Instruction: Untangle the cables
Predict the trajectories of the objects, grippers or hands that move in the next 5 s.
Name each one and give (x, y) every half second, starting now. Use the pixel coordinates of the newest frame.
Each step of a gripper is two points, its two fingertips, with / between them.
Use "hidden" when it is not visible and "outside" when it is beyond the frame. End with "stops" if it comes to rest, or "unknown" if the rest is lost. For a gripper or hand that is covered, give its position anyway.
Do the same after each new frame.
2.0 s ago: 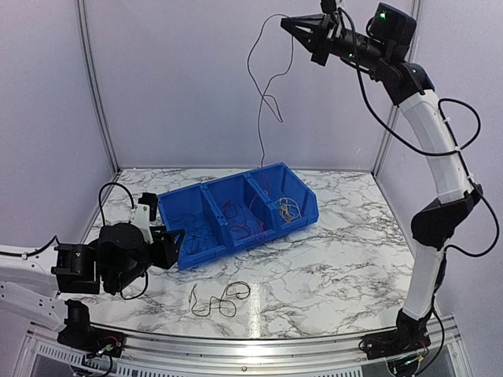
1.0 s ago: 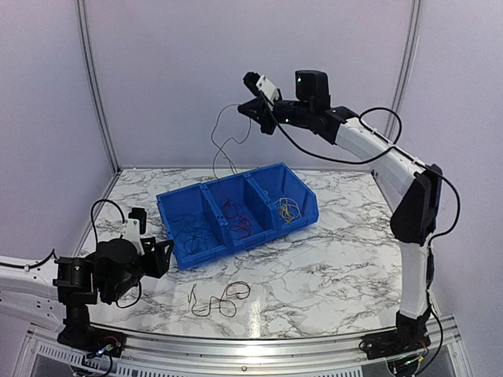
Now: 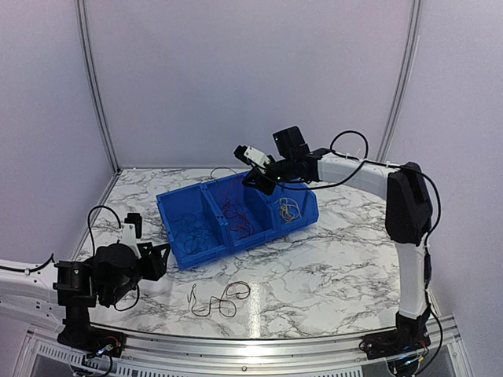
thin red cable: (232, 203) (234, 212) (236, 218) stops
thin red cable: (220, 299) (220, 299) (220, 299) (220, 299) (219, 299) (218, 298) (199, 268) (181, 225) (180, 196) (172, 193) (151, 209)
robot's left gripper: (151, 245)/(169, 246) (154, 249)/(171, 249) (172, 278)/(187, 281) (188, 297)/(193, 299) (186, 287)/(186, 287) (183, 286)/(183, 286) (153, 203)/(153, 203) (104, 102)/(105, 102) (99, 55)/(99, 55) (82, 50)/(82, 50) (73, 114)/(74, 114)
robot's right gripper: (244, 184)/(246, 181) (255, 201)/(261, 189) (267, 266)/(265, 249) (260, 291)/(257, 276) (235, 314)/(229, 297) (226, 322)/(221, 307) (220, 325)/(215, 311) (225, 318)/(221, 303) (227, 311)/(224, 299) (228, 308)/(226, 299) (273, 303)/(271, 289)

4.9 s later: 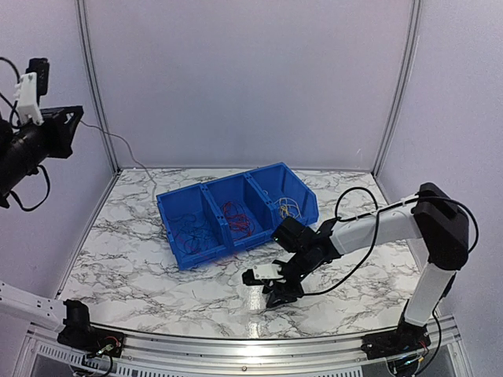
thin red cable: (158, 203) (126, 247) (143, 263) (164, 267) (173, 270) (174, 268) (199, 223) (231, 220) (254, 228) (262, 230) (262, 230)
robot's left gripper: (80, 110)/(81, 110) (102, 202)/(102, 202) (117, 196)/(117, 196) (136, 196)/(137, 196) (126, 215)/(126, 215) (124, 220)/(124, 220) (104, 225)/(105, 225) (123, 221)/(140, 222) (212, 211)/(236, 211) (256, 203)/(269, 197) (235, 214)/(249, 208)
robot's right gripper: (270, 305)/(266, 292) (297, 279)/(296, 267) (239, 255)/(239, 240) (206, 271)/(207, 259) (200, 292)/(200, 280) (203, 286)/(203, 286) (264, 171)/(264, 171) (277, 169)/(277, 169) (281, 171)/(281, 170) (278, 183)/(278, 183) (280, 180)/(280, 180)

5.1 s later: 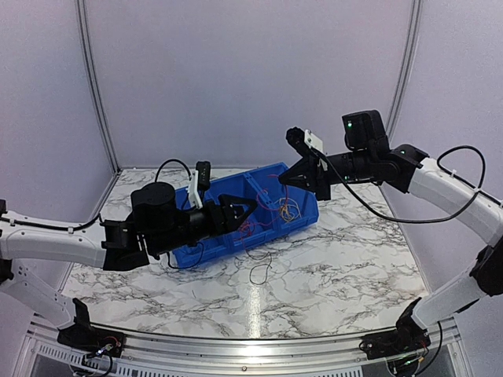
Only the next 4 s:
thin red cable: (262, 230) (261, 231) (261, 229) (256, 222) (251, 212) (243, 166) (237, 134) (234, 186) (236, 212)
robot's left gripper: (242, 209)/(255, 203) (259, 200)/(259, 199) (248, 188)/(248, 188) (242, 179)/(242, 179) (205, 148)/(205, 148) (167, 122)/(167, 122) (202, 128)/(202, 128) (204, 154)/(204, 154) (220, 176)/(220, 176)
robot's right gripper: (280, 180)/(280, 180) (278, 183)/(278, 183) (280, 193)/(282, 180) (276, 216)/(276, 199) (271, 216)/(271, 216) (272, 158)/(272, 158) (253, 106)/(253, 106) (244, 180)/(246, 176) (287, 203)/(291, 190)

